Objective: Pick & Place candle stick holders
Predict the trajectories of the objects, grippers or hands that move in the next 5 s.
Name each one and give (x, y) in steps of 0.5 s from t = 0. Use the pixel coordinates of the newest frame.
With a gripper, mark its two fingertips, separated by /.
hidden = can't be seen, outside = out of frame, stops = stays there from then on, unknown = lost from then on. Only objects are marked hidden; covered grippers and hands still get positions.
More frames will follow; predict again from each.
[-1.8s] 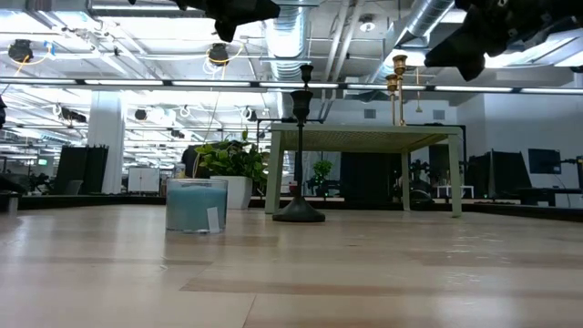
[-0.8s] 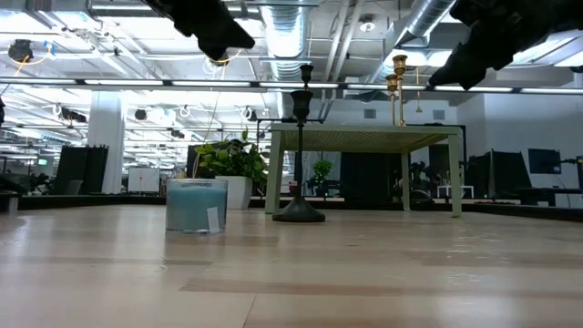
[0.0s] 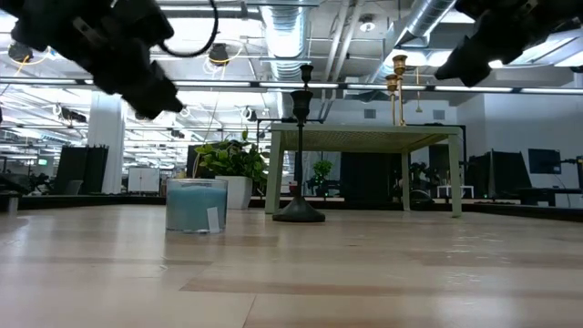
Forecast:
black candlestick holder: (300, 157) (300, 157) (300, 157) (300, 157) (300, 157) (300, 157) (300, 157) (300, 157) (300, 157) (302, 153) (305, 137)
robot's left gripper: (178, 105)/(178, 105) (200, 86)/(200, 85) (242, 139)/(241, 138) (265, 155)/(266, 150) (287, 150)/(290, 145) (291, 172)/(294, 170) (299, 180)/(303, 179) (300, 179)/(303, 177) (301, 178)/(304, 175) (303, 174)/(304, 173) (313, 159)/(314, 159)

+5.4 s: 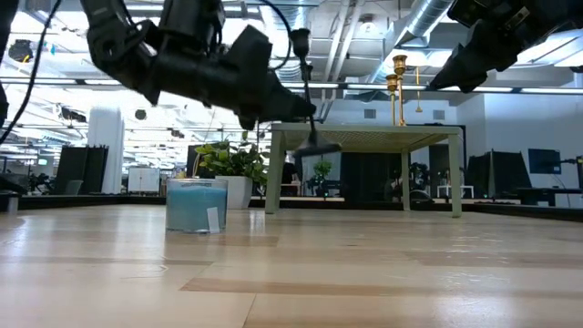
black candlestick holder: (310, 93) (286, 75) (291, 75) (296, 76) (301, 77) (301, 82) (305, 86) stops
robot's left gripper: (313, 108)/(314, 108) (290, 92)/(291, 92) (302, 71)/(303, 70) (291, 51)/(292, 50) (305, 89)/(306, 88) (305, 103)/(306, 103) (304, 103)/(307, 101) (298, 69)/(300, 66) (275, 64)/(274, 61) (252, 99)/(251, 93) (244, 83)/(243, 75)
robot's right gripper: (434, 83)/(431, 86) (434, 83)/(431, 86) (433, 81)/(430, 85) (431, 79)/(428, 83) (429, 76)/(425, 79) (429, 76)/(426, 79) (429, 76)/(426, 79) (429, 76)/(426, 80) (427, 73)/(424, 77) stops

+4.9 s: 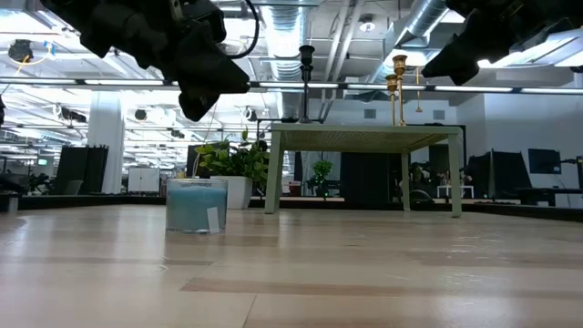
blue candle in glass jar: (197, 206) (197, 206) (197, 206) (197, 206) (197, 206) (197, 206) (194, 206) (191, 202) (222, 150) (294, 38) (351, 30)
robot's left gripper: (246, 85)/(245, 78) (233, 65)/(233, 64) (232, 101)/(232, 101) (201, 157)/(202, 156) (200, 164)/(202, 156) (186, 170)/(188, 160) (177, 185)/(179, 175) (183, 185)/(184, 185) (229, 134)/(229, 134) (285, 37)/(285, 37) (340, 24)/(340, 24)
robot's right gripper: (426, 70)/(422, 74) (426, 71)/(423, 74) (427, 72)/(424, 75) (427, 72)/(424, 76) (430, 82)/(427, 85) (430, 85)/(427, 88) (430, 85)/(427, 88) (430, 85)/(427, 88) (431, 85)/(427, 89) (436, 93)/(433, 96) (436, 94)/(433, 96)

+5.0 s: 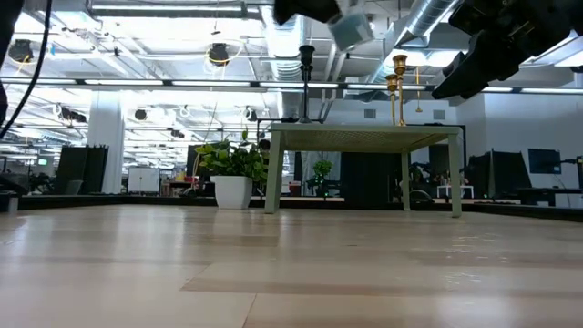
blue candle in glass jar: (351, 30) (350, 44) (357, 38) (365, 32) (365, 28) (366, 37) (366, 49) (365, 75) (372, 71) (377, 74) (375, 86)
robot's left gripper: (340, 24)/(340, 24) (342, 42)/(342, 42) (364, 64)/(364, 64) (368, 28)/(368, 27) (355, 20)/(355, 20) (351, 26)/(351, 26) (360, 38)/(360, 38) (363, 66)/(363, 66) (364, 64)/(364, 64) (372, 57)/(372, 57) (364, 88)/(364, 88)

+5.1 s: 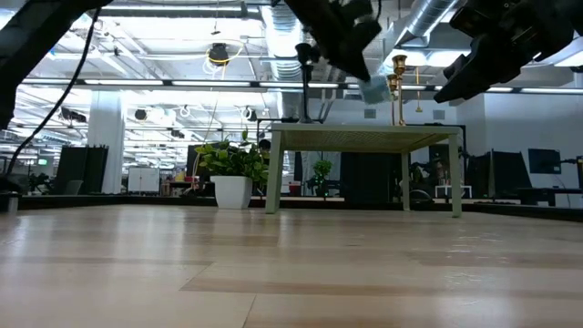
blue candle in glass jar: (374, 88) (383, 82) (395, 63) (381, 53) (354, 102) (357, 106) (357, 107) (355, 112) stops
robot's left gripper: (367, 79)/(367, 79) (375, 68)/(376, 68) (389, 45)/(389, 45) (369, 40)/(369, 40) (344, 91)/(344, 91) (349, 94)/(349, 94) (348, 97)/(348, 97) (346, 101)/(347, 101) (346, 98)/(351, 98) (373, 66)/(378, 66) (363, 19)/(367, 19)
robot's right gripper: (439, 98)/(435, 100) (439, 98)/(435, 101) (439, 98)/(436, 101) (441, 101)/(437, 103) (442, 102)/(438, 104) (442, 103)/(439, 105) (443, 103)/(439, 105) (443, 103)/(439, 105) (443, 103)/(439, 105) (445, 105)/(441, 108) (427, 85)/(424, 87)

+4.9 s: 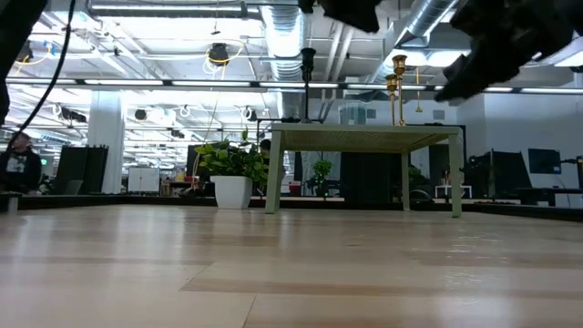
robot's left gripper: (370, 27)/(375, 27) (309, 2)/(309, 2) (252, 24)/(252, 24) (250, 25)/(250, 25) (251, 24)/(251, 24) (252, 26)/(252, 26) outside (182, 10)/(181, 10) (165, 48)/(165, 47) (158, 70)/(158, 70) (151, 42)/(151, 42)
robot's right gripper: (439, 99)/(436, 101) (374, 95)/(374, 95) (349, 96)/(349, 96) (350, 113)/(350, 113) (353, 116)/(353, 116) (371, 45)/(371, 45) (422, 10)/(422, 10) outside (479, 16)/(479, 16) (471, 37)/(471, 37) (480, 20)/(480, 20)

